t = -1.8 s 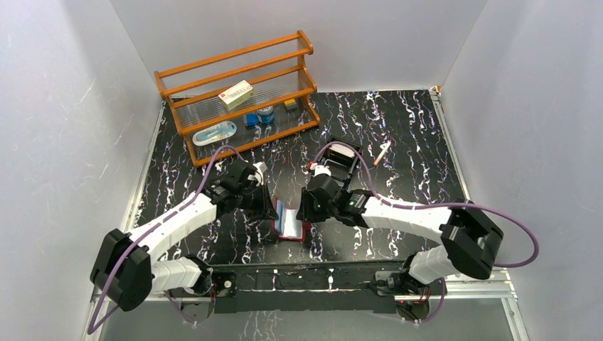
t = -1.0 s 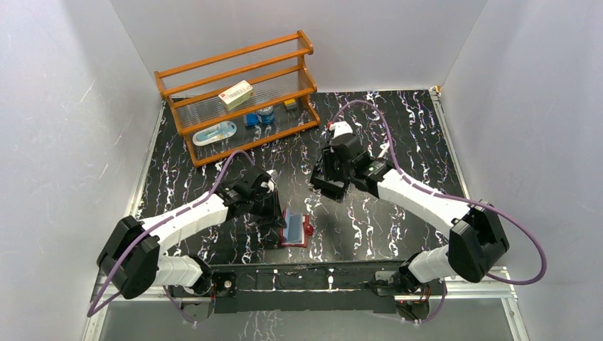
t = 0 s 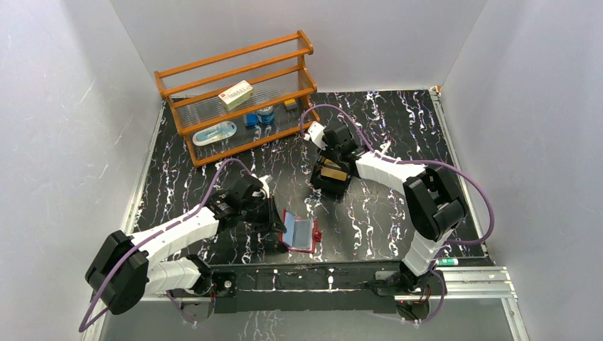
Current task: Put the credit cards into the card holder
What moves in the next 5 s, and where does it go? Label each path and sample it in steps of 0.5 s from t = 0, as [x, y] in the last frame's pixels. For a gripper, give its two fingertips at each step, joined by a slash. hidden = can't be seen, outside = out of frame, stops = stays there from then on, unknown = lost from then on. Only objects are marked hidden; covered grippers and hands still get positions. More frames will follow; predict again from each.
black card tray: [336, 168] [336, 168] [336, 168] [338, 160] [340, 156] stops
gold credit card: [333, 173] [333, 173] [333, 172] [330, 163] [334, 159] [308, 168] [290, 197] [293, 218] [298, 224] stops
robot's right gripper: [341, 154]/[347, 145] [342, 156]/[347, 147] [344, 151]/[348, 145] [347, 148]/[347, 148] [345, 150]/[345, 150] [309, 164]/[309, 164] [291, 204]/[291, 204] [300, 222]/[300, 222] [303, 224]/[303, 224] stops

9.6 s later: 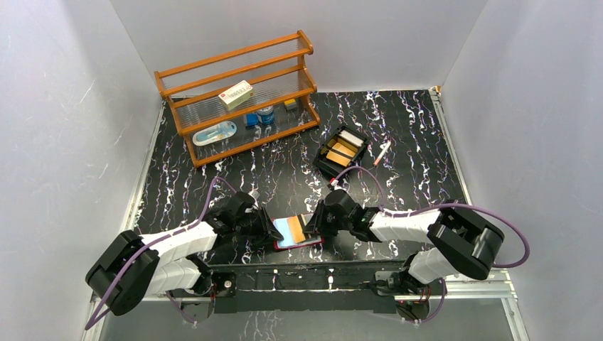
gold credit card: [298, 229] [292, 230] [288, 231] stops
robot's left gripper: [279, 240]/[283, 237] [279, 240]/[283, 237] [281, 240]/[285, 237] [282, 239]/[287, 237] [274, 237]/[281, 234] [267, 227]/[276, 224] [265, 215]/[276, 213] stops
robot's right gripper: [304, 229]/[308, 230] [300, 232]/[304, 233] [294, 233]/[298, 234] [291, 232]/[295, 232] [296, 227]/[300, 228] [303, 222]/[308, 223] [327, 151]/[340, 148] [348, 150]/[358, 141] [348, 144]/[357, 136] [351, 141]/[356, 136] [352, 139]/[354, 137]

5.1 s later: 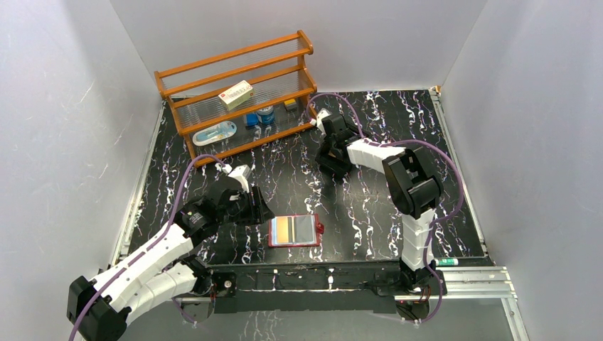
gold credit card: hidden hidden [342, 147] [336, 153] [312, 171] [302, 182] [296, 196] [289, 223] stops
robot's left gripper: [261, 216]/[273, 214] [261, 217]/[273, 216] [264, 219]/[276, 217] [278, 207]/[288, 203] [287, 183]/[295, 177] [301, 174]/[302, 173] [288, 203]/[289, 203] [288, 220]/[289, 220] stops
robot's right gripper: [352, 139]/[354, 137] [353, 137]/[353, 137] [351, 138]/[351, 138] [332, 139]/[332, 139] [312, 177]/[312, 177] [310, 181]/[310, 181] [313, 192]/[320, 194] [309, 217]/[320, 216] [312, 221]/[318, 220] stops

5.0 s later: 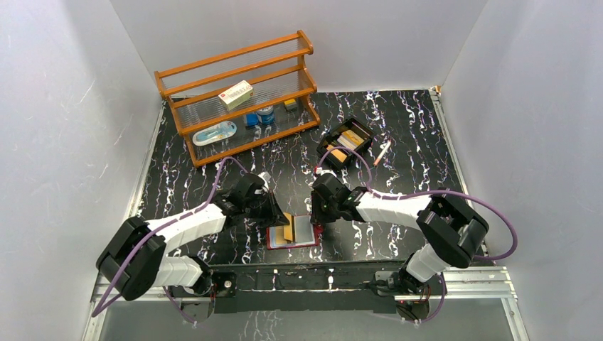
red card holder: [292, 232] [292, 232] [292, 232] [292, 232] [292, 232] [289, 231] [281, 230] [278, 230] stops
gold credit card: [282, 232] [282, 232] [282, 232] [282, 232] [282, 232] [279, 231] [271, 231] [267, 231] stops
gold credit card: [288, 227] [287, 230] [287, 231] [288, 230] [290, 229] [287, 230] [280, 229] [276, 229] stops
robot's left gripper: [288, 222]/[289, 222] [286, 226]/[287, 225] [283, 226]/[284, 225] [286, 225]/[287, 225] [287, 224]/[289, 224] [283, 224]/[291, 220] [274, 223]/[286, 218] [272, 223]/[284, 218] [275, 220]/[288, 215] [265, 221]/[281, 215] [260, 223]/[277, 218]
robot's right gripper: [312, 220]/[316, 220] [312, 220]/[316, 220] [312, 220]/[316, 220] [312, 220]/[315, 220] [312, 220]/[315, 220] [313, 222]/[317, 222] [309, 225]/[314, 225] [304, 225]/[310, 225] [306, 227]/[307, 227] stops

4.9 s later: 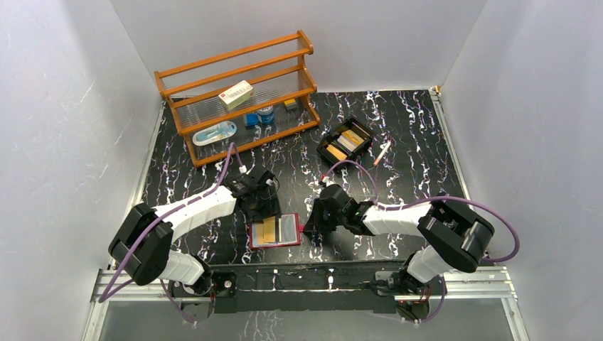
red card holder: [275, 231] [275, 231] [275, 231] [275, 231] [276, 231] [280, 232] [286, 231] [288, 231] [290, 231] stops
gold credit card: [265, 232] [265, 232] [265, 232] [265, 232] [266, 232] [269, 233] [276, 232] [279, 232] [279, 232] [283, 231] [285, 231]
gold credit card: [271, 229] [271, 230] [271, 230] [277, 230] [282, 230] [287, 230] [297, 228] [299, 228] stops
robot's left gripper: [262, 220]/[279, 215] [262, 224]/[279, 219] [261, 225]/[279, 220] [267, 225]/[285, 219] [276, 225]/[292, 218] [282, 225]/[298, 217] [269, 212]/[286, 203] [255, 227]/[269, 218] [261, 233]/[274, 223] [274, 225]/[282, 218] [279, 223]/[281, 221]
robot's right gripper: [305, 228]/[305, 228] [305, 228]/[305, 228] [305, 228]/[305, 228] [305, 228]/[305, 228] [305, 228]/[305, 228] [307, 227]/[307, 227] [312, 217]/[318, 218] [293, 215]/[296, 215] [300, 219]/[305, 218] stops

